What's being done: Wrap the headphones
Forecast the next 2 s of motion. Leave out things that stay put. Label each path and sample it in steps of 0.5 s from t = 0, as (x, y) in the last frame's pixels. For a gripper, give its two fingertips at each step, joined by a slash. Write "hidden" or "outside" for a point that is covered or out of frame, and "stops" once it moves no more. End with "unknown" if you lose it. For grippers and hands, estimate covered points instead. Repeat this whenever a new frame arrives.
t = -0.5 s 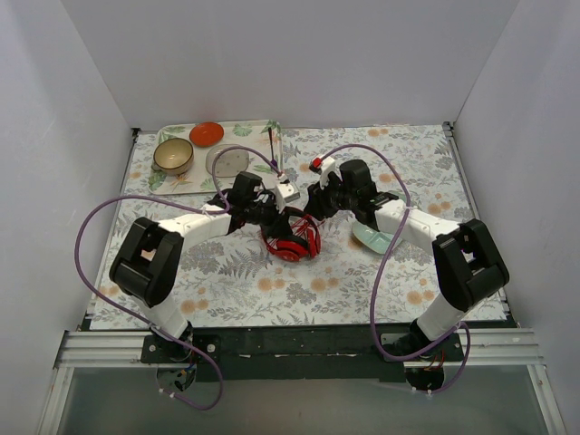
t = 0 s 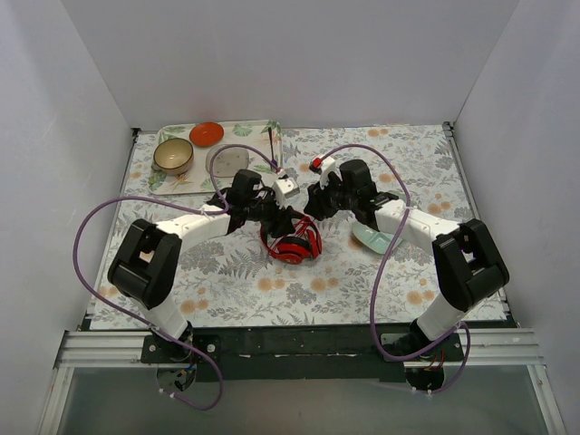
robot's left gripper: (289, 219)/(296, 231) (276, 199)/(293, 220) (192, 191)/(222, 201) (174, 229)/(205, 234) (176, 232)/(207, 238)
robot's right gripper: (304, 210)/(312, 203) (316, 207)/(326, 200) (379, 200)/(402, 197) (392, 211)/(419, 212) (395, 207)/(423, 213)

